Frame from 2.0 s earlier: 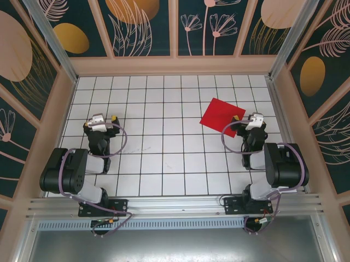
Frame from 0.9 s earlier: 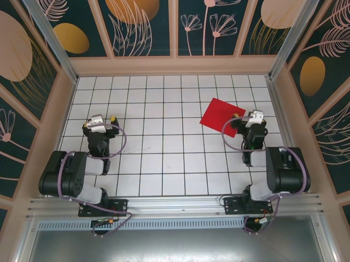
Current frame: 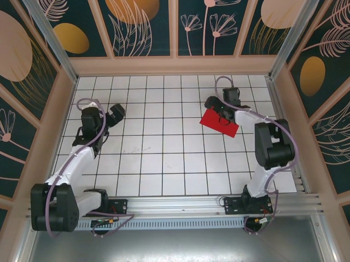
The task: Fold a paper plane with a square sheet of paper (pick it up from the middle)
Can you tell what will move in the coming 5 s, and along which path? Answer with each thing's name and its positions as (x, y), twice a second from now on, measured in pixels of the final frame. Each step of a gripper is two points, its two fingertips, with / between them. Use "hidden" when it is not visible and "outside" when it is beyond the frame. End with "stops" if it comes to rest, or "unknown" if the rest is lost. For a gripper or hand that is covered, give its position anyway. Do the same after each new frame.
red square paper sheet: (223, 117) (223, 117) (205, 134) (202, 138) (199, 143) (196, 147) (197, 147) (195, 145) (182, 140) (169, 135) (169, 132)
robot's left gripper: (105, 117)/(119, 108) (111, 122)/(125, 113) (113, 124)/(127, 115) (117, 129)/(129, 118) (119, 132)/(131, 122) (119, 132)/(131, 121) (122, 133)/(134, 123) (127, 140)/(139, 130) (135, 135)/(143, 125) (148, 135)/(151, 128) (159, 136)/(160, 132)
robot's right gripper: (209, 104)/(223, 111) (204, 105)/(217, 113) (185, 126)/(198, 131) (181, 140)/(197, 144) (188, 144)/(206, 147) (187, 144)/(204, 146) (191, 144)/(204, 145) (192, 142)/(198, 143) (172, 127)/(174, 129) stops

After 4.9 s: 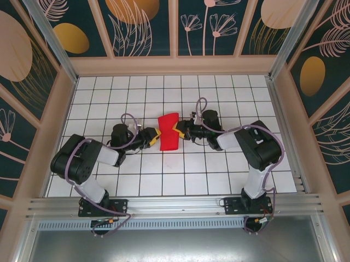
red square paper sheet: (169, 132) (169, 132) (171, 134) (174, 137) (177, 140) stops
robot's left gripper: (159, 137)/(160, 133) (162, 134)/(162, 131) (163, 131)/(163, 131) (173, 131)/(173, 131) (170, 137)/(170, 137) (170, 138)/(170, 138) (166, 133)/(170, 129) (153, 130)/(162, 125) (155, 129)/(163, 125) (158, 131)/(165, 128) (161, 133)/(167, 129)
robot's right gripper: (173, 127)/(175, 130) (173, 128)/(175, 131) (174, 131)/(180, 139) (184, 127)/(194, 134) (184, 133)/(193, 138) (180, 136)/(188, 140) (181, 138)/(188, 140) (182, 139)/(188, 141) stops

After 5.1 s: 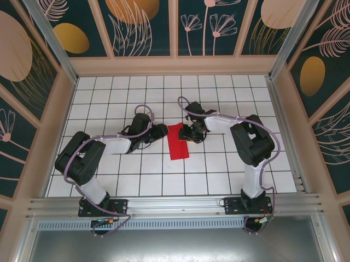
robot's left gripper: (161, 133)/(167, 130) (162, 133)/(168, 130) (167, 138)/(170, 136) (173, 134)/(174, 134) (173, 139)/(174, 139) stops
robot's right gripper: (182, 141)/(189, 142) (182, 141)/(189, 142) (182, 141)/(189, 142) (182, 141)/(189, 142) (182, 141)/(189, 142) (182, 138)/(190, 139) (182, 131)/(182, 131) (180, 137)/(180, 137) (185, 137)/(185, 137) (181, 132)/(181, 132) (181, 134)/(181, 134)

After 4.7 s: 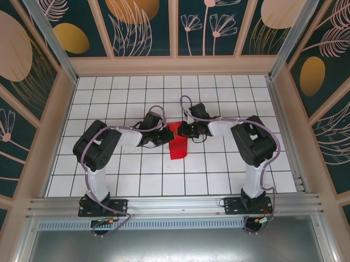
robot's right gripper: (178, 133)/(178, 134) (188, 132)/(189, 132) (182, 129)/(182, 129) (185, 129)/(185, 129) (181, 127)/(181, 127) (182, 126)/(183, 126) (186, 119)/(186, 119) (184, 125)/(184, 125) (180, 139)/(181, 139) (185, 146)/(185, 147) (188, 147)/(188, 147)

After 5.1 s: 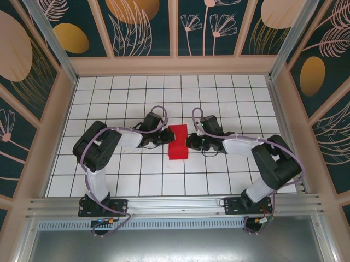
red square paper sheet: (178, 142) (178, 142) (178, 142) (177, 141) (174, 138) (171, 137) (170, 139) (169, 140) (168, 142) stops
robot's left gripper: (173, 139)/(174, 139) (173, 139)/(174, 139) (173, 139)/(174, 139) (173, 137)/(173, 137) (167, 133)/(167, 133) (159, 132)/(161, 131) (159, 136)/(161, 135) (170, 143)/(170, 143) (175, 147)/(175, 147) (174, 151)/(174, 151) (174, 152)/(174, 152)
robot's right gripper: (186, 144)/(186, 144) (182, 149)/(182, 149) (186, 157)/(186, 157) (187, 146)/(187, 146) (184, 133)/(185, 133) (177, 127)/(177, 127) (177, 137)/(177, 137) (178, 135)/(178, 135) (176, 141)/(177, 141) stops

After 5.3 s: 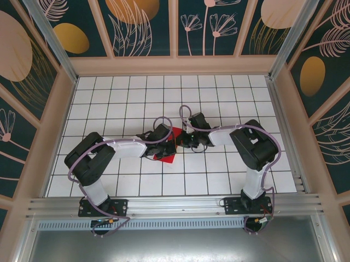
robot's left gripper: (174, 151)/(174, 151) (173, 152)/(174, 152) (173, 152)/(174, 152) (173, 152)/(173, 152) (176, 146)/(177, 146) (178, 146)/(178, 146) (177, 149)/(178, 149) (177, 153)/(178, 153) (174, 160)/(174, 160) (170, 162)/(170, 162) (144, 142)/(157, 137)
robot's right gripper: (176, 143)/(176, 143) (176, 141)/(177, 141) (182, 127)/(183, 127) (179, 133)/(180, 133) (176, 135)/(176, 135) (176, 135)/(176, 135) (176, 135)/(176, 135) (176, 135)/(176, 135) (176, 135)/(176, 135) (176, 134)/(176, 134) (172, 128)/(178, 129)

